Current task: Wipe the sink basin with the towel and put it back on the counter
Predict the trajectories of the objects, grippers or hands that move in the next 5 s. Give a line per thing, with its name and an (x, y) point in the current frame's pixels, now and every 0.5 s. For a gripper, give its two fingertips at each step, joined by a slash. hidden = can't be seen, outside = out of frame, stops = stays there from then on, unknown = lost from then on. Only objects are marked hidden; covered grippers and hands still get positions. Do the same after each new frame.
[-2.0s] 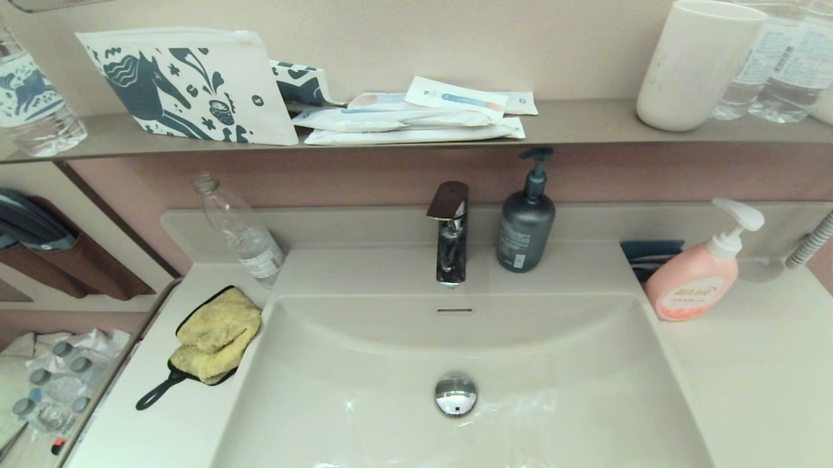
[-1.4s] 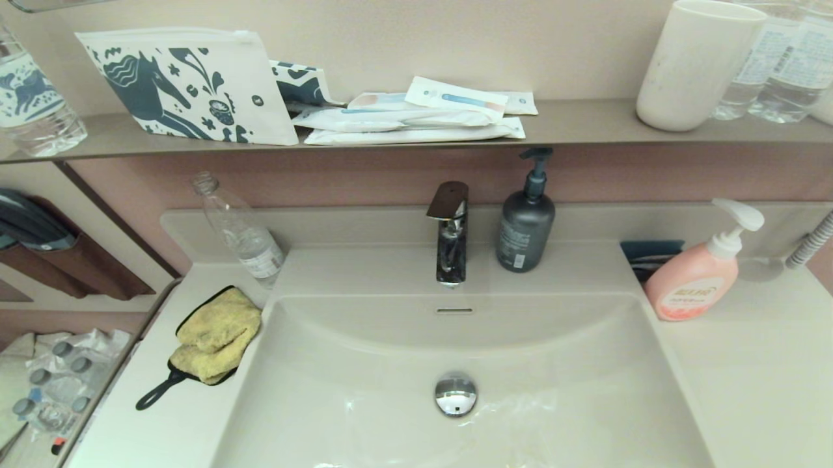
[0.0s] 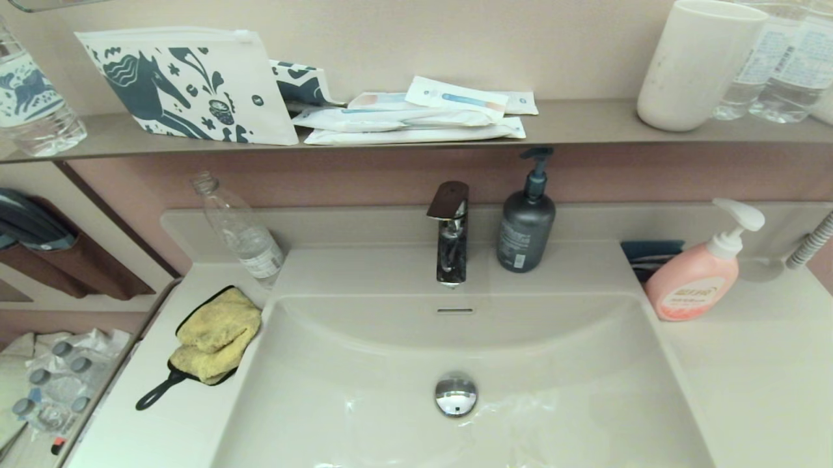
robot's right gripper: outside (699, 298)/(700, 297) (531, 256)/(533, 256) (471, 247)/(472, 247) (441, 237)/(443, 237) (430, 220)/(431, 219) (435, 203)/(436, 203) (442, 186)/(444, 186) (452, 176)/(453, 176) (444, 193)/(446, 192) (441, 190)/(442, 190)

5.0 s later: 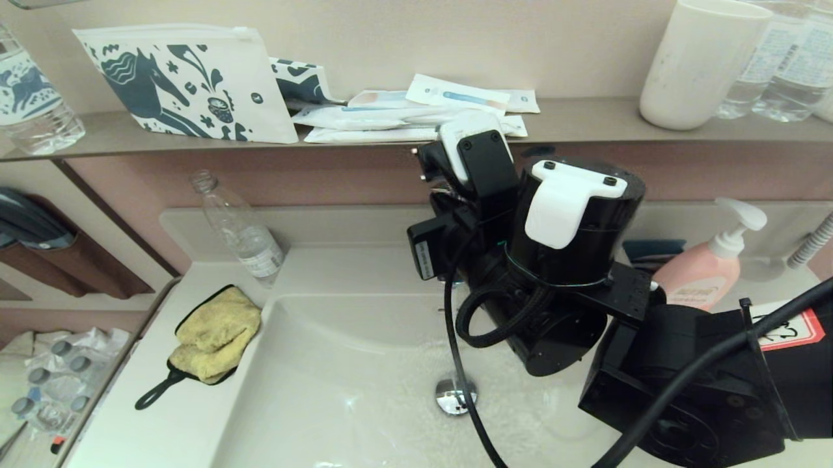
robot's right gripper: (441, 190)/(442, 190) (459, 160)/(460, 160) (454, 160)/(455, 160) (449, 175)/(450, 175) (451, 197)/(452, 196) (453, 200)/(455, 200) (485, 198)/(486, 198) (559, 216)/(560, 216) (746, 240)/(747, 239) outside outside

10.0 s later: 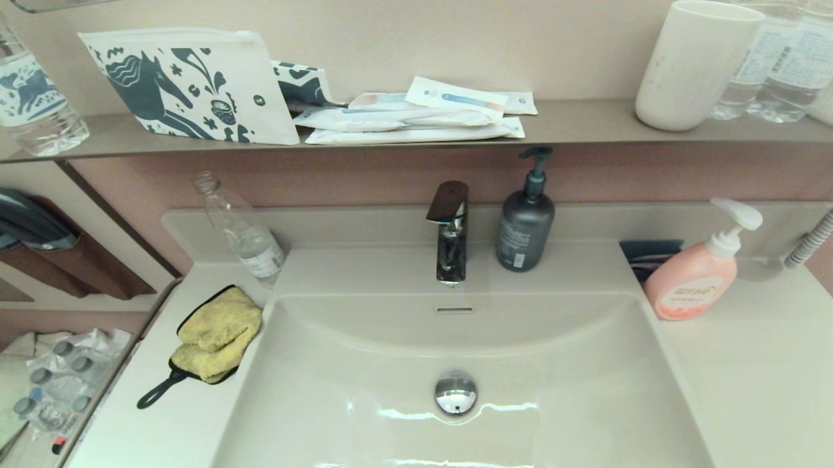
robot's left gripper: outside outside (49, 462)/(51, 462) (151, 383)/(152, 384) (215, 367)/(216, 367) (230, 368)/(232, 369) (181, 351)/(221, 362) (182, 343)/(232, 361) (178, 329)/(231, 349) (183, 333)/(236, 351) (191, 340)/(243, 354)

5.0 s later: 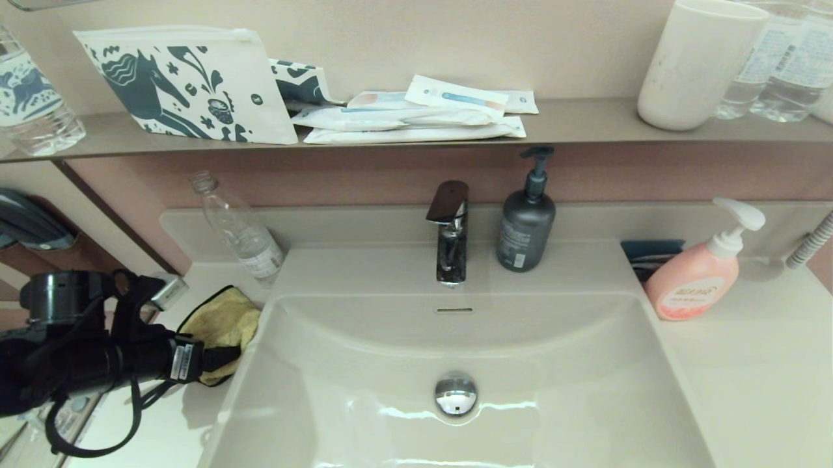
yellow towel with black trim: (216, 337) (217, 337) (211, 337) (189, 341) (173, 356) (214, 376) (255, 396) (302, 414) (353, 414) (405, 422) (429, 441)
robot's left gripper: (191, 340)/(243, 354) (209, 342)/(233, 348) (201, 333)/(203, 333) (168, 336)/(170, 337) (135, 342)/(137, 343) (174, 314)/(176, 315) (214, 328)/(217, 328) (262, 381)/(266, 380) (325, 387)/(328, 387) (390, 395)/(393, 395) (438, 417)/(441, 417)

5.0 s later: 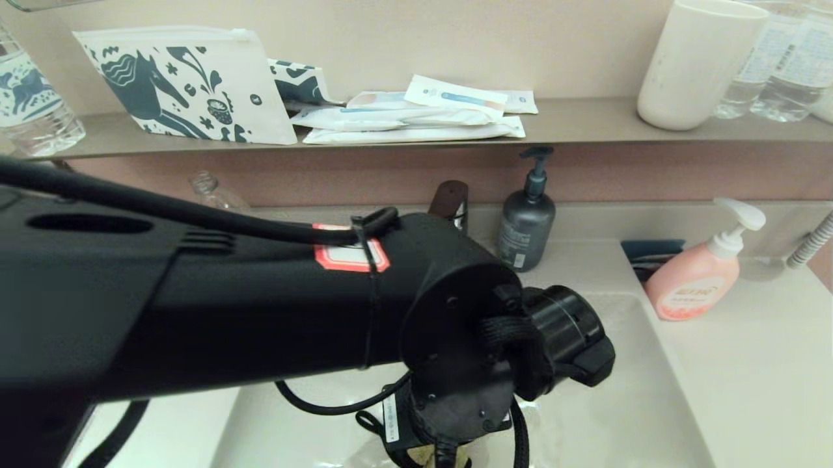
yellow towel with black trim: (429, 441) hidden hidden hidden hidden hidden (513, 433) (474, 440) (440, 445) hidden (416, 426)
robot's left gripper: (438, 417)/(441, 417) (480, 443)/(483, 443) (525, 460)/(528, 460) (548, 463)/(551, 463) (573, 451)/(576, 451) (566, 465)/(569, 465) outside outside outside (381, 455)/(384, 456) (364, 416)/(366, 417)

